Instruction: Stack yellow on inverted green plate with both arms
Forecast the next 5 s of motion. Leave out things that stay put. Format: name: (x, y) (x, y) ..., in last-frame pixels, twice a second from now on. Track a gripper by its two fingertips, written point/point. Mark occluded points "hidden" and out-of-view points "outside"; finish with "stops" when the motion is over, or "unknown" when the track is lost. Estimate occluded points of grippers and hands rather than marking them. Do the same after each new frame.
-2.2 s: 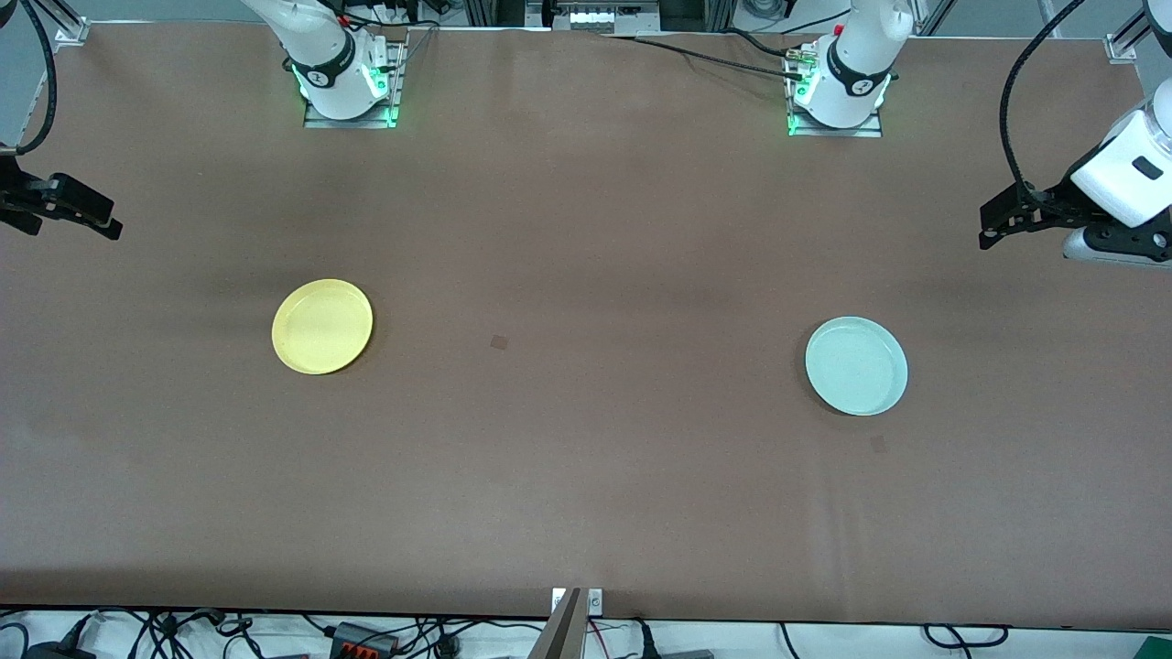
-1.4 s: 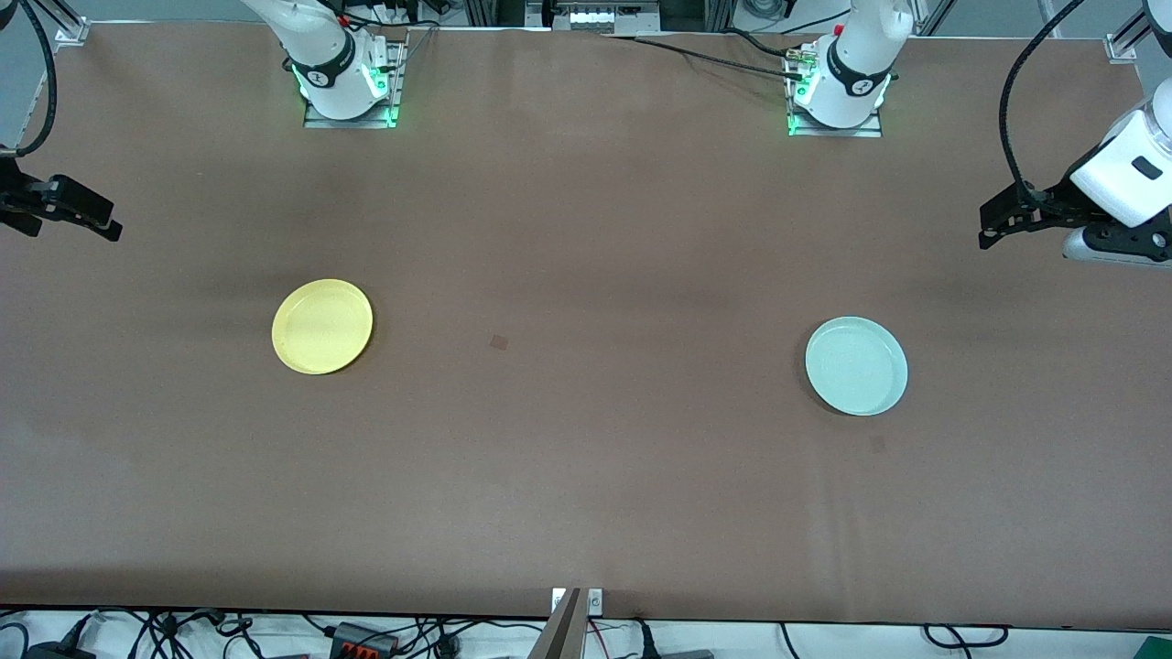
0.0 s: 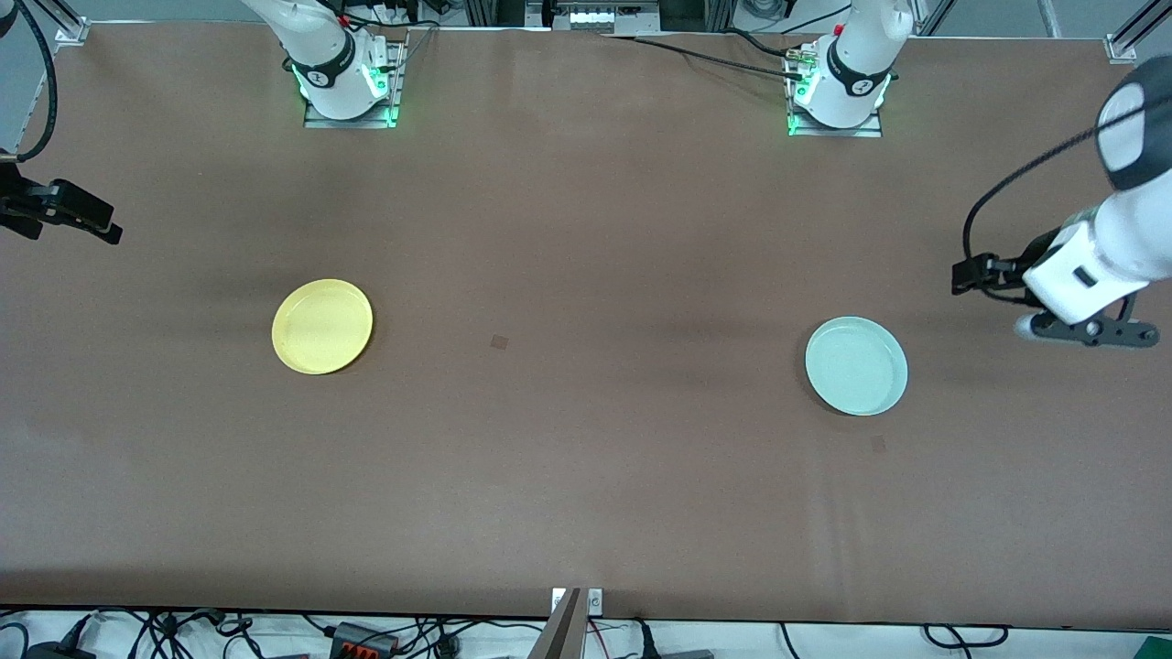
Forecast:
pale green plate: (857, 366) (857, 366) (857, 366) (857, 366) (855, 367) (853, 368) (852, 376) (812, 362) (766, 350) (737, 347) (725, 343)
robot's left gripper: (955, 288)/(1022, 295) (941, 331)/(997, 333) (907, 353)/(951, 354) (901, 364)/(939, 368) (889, 370)/(904, 372) (897, 372)/(898, 372) (912, 387)/(913, 387) (873, 360)/(874, 360) (804, 326)/(805, 326) (763, 313)/(765, 313) (752, 308)/(753, 308)
robot's right gripper: (41, 233)/(115, 238) (45, 235)/(118, 239) (51, 241)/(123, 246) (50, 241)/(122, 246) (49, 242)/(121, 247) (49, 242)/(121, 247) (50, 242)/(122, 247) (64, 250)/(135, 255) (149, 284)/(212, 283) (200, 317)/(253, 318) (244, 330)/(289, 331)

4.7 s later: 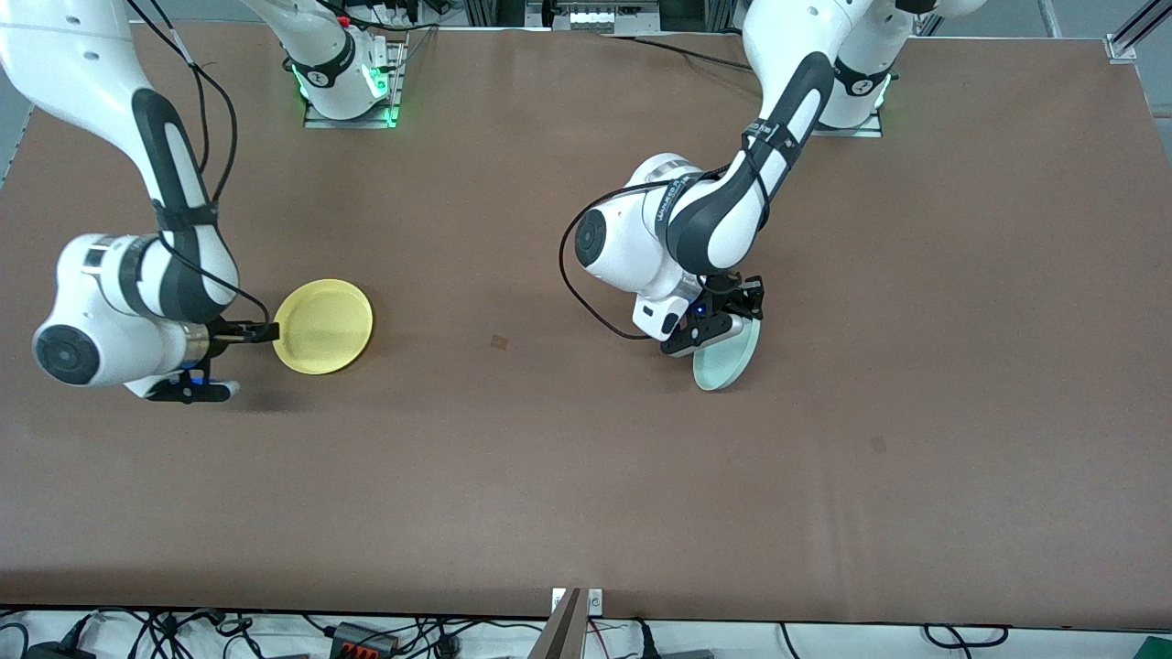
yellow plate: (322, 326) (322, 326) (326, 326) (354, 328) (400, 333) (446, 337) (523, 332) (599, 321) (633, 329) (641, 339) (645, 334)
pale green plate: (727, 346) (723, 341) (694, 338) (673, 338) (658, 339) (643, 340) stops
robot's left gripper: (757, 314)/(758, 314) (748, 305)/(749, 305) (687, 319)/(716, 308) (581, 307)/(632, 299) (622, 335)/(677, 322) (734, 345)/(795, 334) (852, 321)/(920, 321) (912, 299)/(983, 306) (957, 251)/(1031, 260) (962, 236)/(1036, 244) (970, 241)/(1045, 249)
robot's right gripper: (222, 326)/(272, 328) (256, 324)/(294, 325) (274, 318)/(288, 318) (279, 320)/(281, 320) (259, 334)/(260, 334) (355, 336)/(356, 336) (470, 323)/(471, 323) (552, 306)/(554, 306) (584, 314)/(585, 314) (593, 323)/(594, 323) (599, 314)/(600, 314)

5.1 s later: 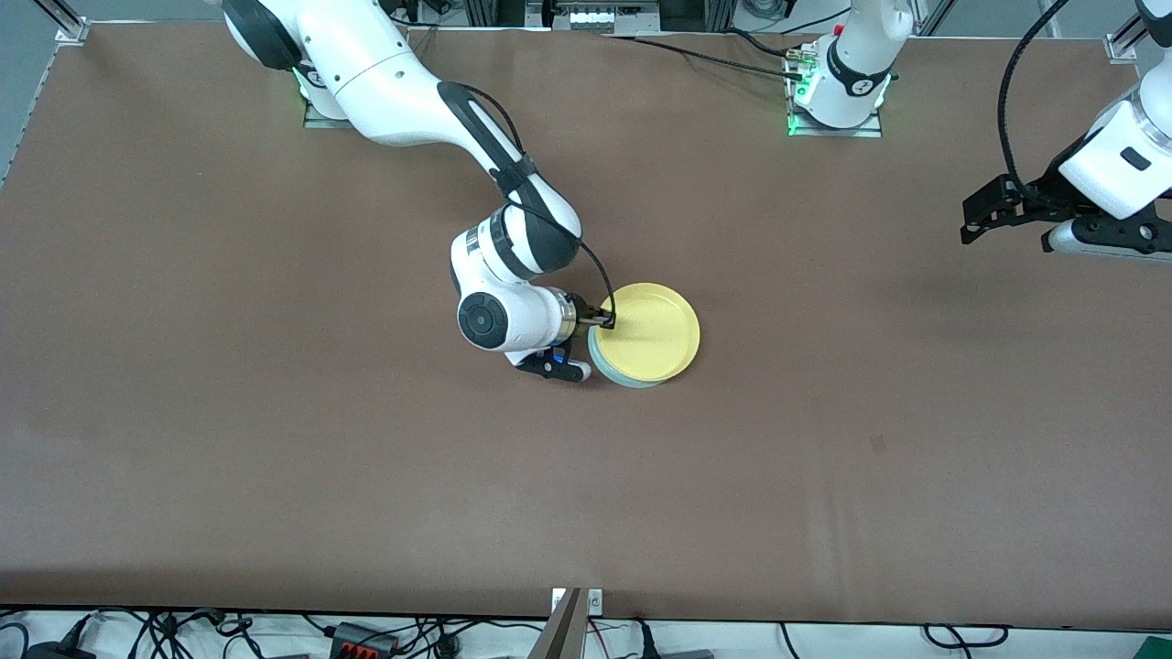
robot's left gripper: (966, 238)/(1040, 246) (978, 233)/(1055, 241) (975, 228)/(1052, 236) (977, 228)/(1055, 235) (979, 227)/(1056, 235) (983, 228)/(1061, 235) (983, 228)/(1061, 235) (982, 227)/(1059, 235) stops
robot's right gripper: (598, 314)/(599, 314) (592, 314)/(593, 315) (571, 321)/(597, 325) (465, 338)/(518, 345) (313, 348)/(372, 354) (233, 360)/(294, 367) (205, 351)/(273, 354) (92, 315)/(168, 321) (26, 293)/(107, 296) (36, 267)/(114, 270) (60, 234)/(134, 238)

